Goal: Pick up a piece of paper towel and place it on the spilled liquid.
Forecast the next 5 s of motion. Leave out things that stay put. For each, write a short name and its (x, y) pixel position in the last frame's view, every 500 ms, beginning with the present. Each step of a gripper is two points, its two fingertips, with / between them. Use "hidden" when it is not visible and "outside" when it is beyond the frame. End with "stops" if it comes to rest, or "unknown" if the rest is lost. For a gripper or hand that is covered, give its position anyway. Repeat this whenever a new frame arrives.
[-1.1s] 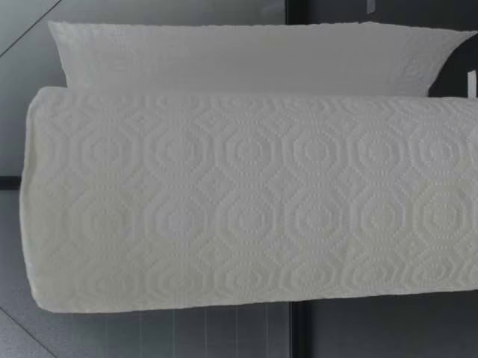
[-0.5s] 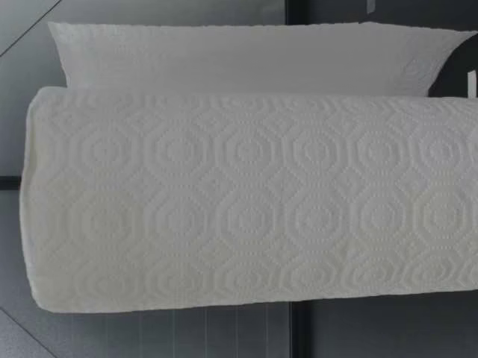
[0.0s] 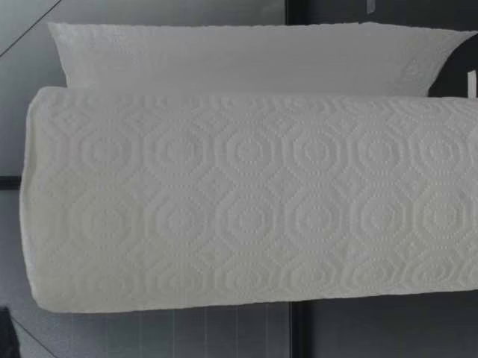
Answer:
white paper towel sheet: (252, 70) (252, 70) (252, 70) (252, 74) (252, 73) (255, 66) (258, 58) (267, 49) (311, 31) (304, 19) (300, 16)
left gripper: (0, 308)/(6, 307) (9, 284)/(17, 283) (18, 260)/(28, 260) (25, 264)/(37, 264) (30, 265)/(42, 266) (30, 263)/(42, 264) (30, 260)/(43, 263) (31, 260)/(44, 263) (32, 263)/(45, 266) (27, 263)/(39, 264) (12, 290)/(19, 288)
right gripper: outside outside outside outside (137, 69)/(151, 68) (139, 67)/(151, 66) (140, 65)/(152, 63) (196, 6)/(206, 4) outside outside outside

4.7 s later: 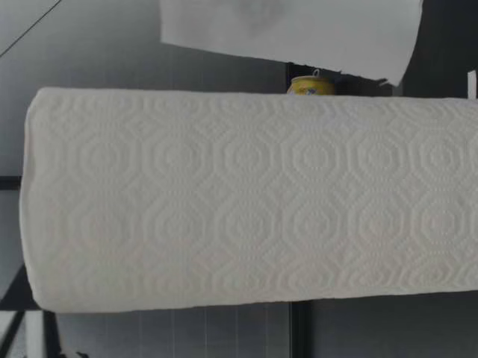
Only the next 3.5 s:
white paper towel sheet: (296, 20) (302, 13) (319, 20) (326, 24) (338, 24) (350, 24) stops
left gripper: (24, 263)/(35, 263) (4, 307)/(8, 305) outside outside outside outside outside outside
right gripper: outside outside (161, 34)/(266, 27) (177, 46)/(277, 35) (180, 46)/(276, 34) (165, 45)/(252, 34) (96, 52)/(147, 46) (27, 60)/(42, 57)

